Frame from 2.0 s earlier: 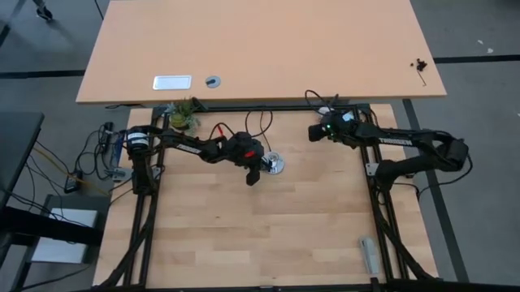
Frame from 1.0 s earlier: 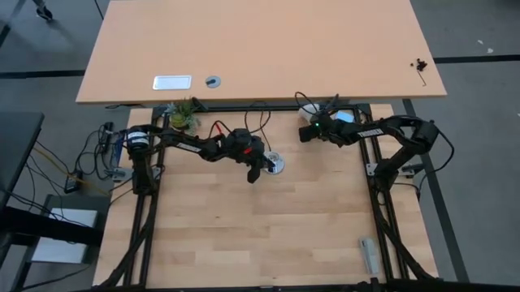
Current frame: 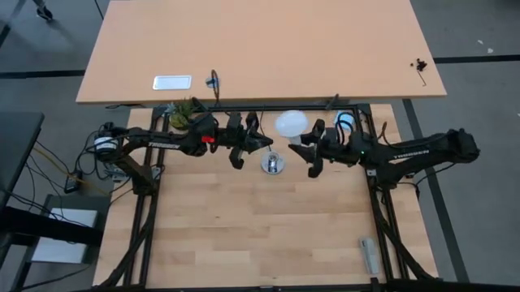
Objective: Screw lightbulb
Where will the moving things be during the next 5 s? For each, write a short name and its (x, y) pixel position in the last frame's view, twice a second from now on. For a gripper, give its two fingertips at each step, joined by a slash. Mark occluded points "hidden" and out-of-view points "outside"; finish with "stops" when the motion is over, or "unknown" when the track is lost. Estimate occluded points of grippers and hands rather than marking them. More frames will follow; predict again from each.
white lightbulb: (292, 127) (285, 130) (280, 133) (279, 134) (278, 136) (277, 136) (275, 136) (273, 144) stops
robot's left gripper: (272, 141)/(271, 142) (277, 137)/(274, 148) (278, 137)/(275, 151) (279, 136)/(276, 151) (289, 139)/(286, 153) (287, 139)/(285, 148) (285, 140)/(284, 149) (277, 144)/(277, 152) (279, 147)/(280, 155) stops
robot's right gripper: (289, 143)/(290, 136) (282, 146)/(283, 138) (276, 150)/(277, 142) (276, 150)/(276, 142) (275, 152)/(276, 145) (274, 153)/(275, 145) (283, 151)/(289, 135) (297, 143)/(300, 133) (282, 138)/(282, 137) (272, 139)/(273, 139) (273, 139)/(273, 138)

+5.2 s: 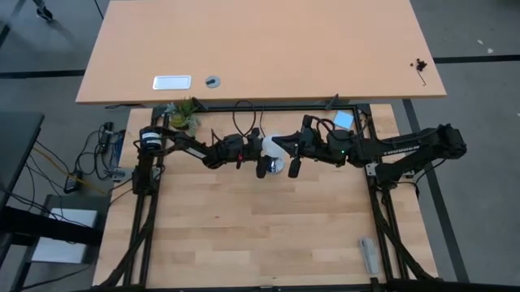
robot's left gripper: (280, 147)/(281, 154) (280, 147)/(282, 155) (280, 148)/(281, 155) (279, 148)/(281, 155) (279, 148)/(281, 155) (279, 148)/(281, 155) (278, 148)/(280, 157) (277, 147)/(279, 157) (269, 145)/(272, 156) (262, 145)/(264, 155) (260, 146)/(262, 155)

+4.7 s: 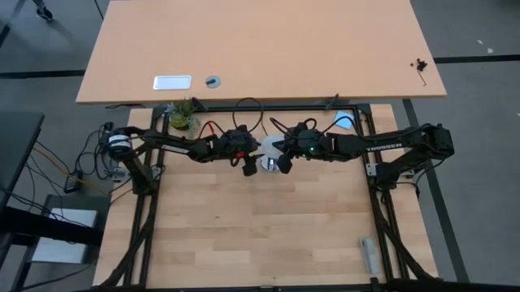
robot's left gripper: (262, 145)/(264, 154) (259, 147)/(262, 156) (263, 148)/(265, 156) (266, 156)/(266, 156) stops
robot's right gripper: (274, 146)/(274, 146) (274, 146)/(274, 146) (273, 146)/(273, 146) (273, 147)/(273, 147) (272, 146)/(272, 145) (271, 145)/(271, 145) (271, 145)/(271, 145) (271, 145)/(271, 144) (271, 144)/(272, 142) (284, 137)/(284, 137) (293, 144)/(293, 144)

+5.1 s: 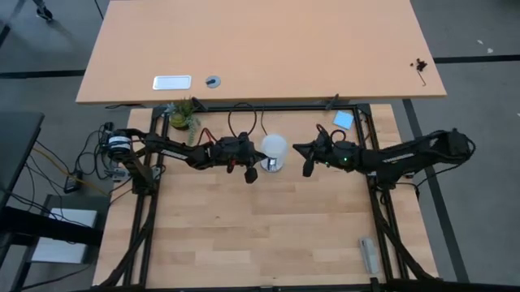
robot's right gripper: (293, 145)/(293, 145) (288, 142)/(288, 142) (289, 134)/(289, 134) (284, 133)/(284, 133) (284, 135)/(284, 135) (283, 139)/(283, 139) (283, 140)/(283, 140) (282, 144)/(282, 144) (282, 145)/(282, 145) (281, 137)/(281, 137) (281, 123)/(281, 123)

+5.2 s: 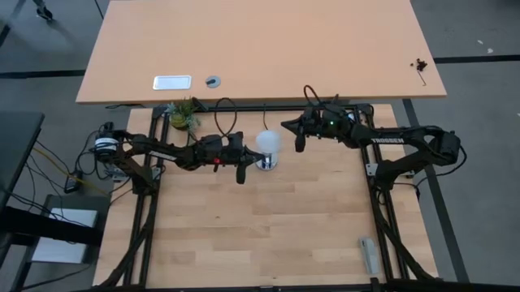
robot's left gripper: (264, 156)/(264, 156) (266, 159)/(266, 159) (265, 155)/(265, 155) (263, 151)/(263, 151) (260, 146)/(260, 146) (251, 147)/(251, 147) (262, 154)/(262, 154) (266, 156)/(266, 156) (269, 156)/(269, 156) (269, 154)/(269, 154) (267, 152)/(267, 152)
robot's right gripper: (281, 124)/(281, 124) (276, 122)/(276, 122) (266, 130)/(266, 130) (271, 133)/(271, 133) (275, 135)/(275, 135) (272, 129)/(273, 129) (272, 124)/(272, 123) (271, 128)/(271, 128) stops

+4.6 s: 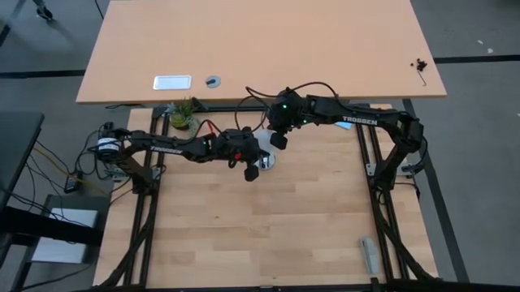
white lightbulb: (265, 143) (264, 142) (266, 144) (266, 144) hidden hidden hidden hidden (297, 121) (291, 121) (282, 121)
robot's right gripper: (268, 130)/(268, 130) (270, 133)/(270, 132) (272, 135)/(272, 135) (267, 138)/(267, 137) (263, 143)/(263, 143) (263, 144)/(263, 144) (278, 137)/(278, 136) (291, 137)/(292, 137) (292, 137)/(299, 136) (285, 129)/(296, 128) (279, 136)/(289, 134)

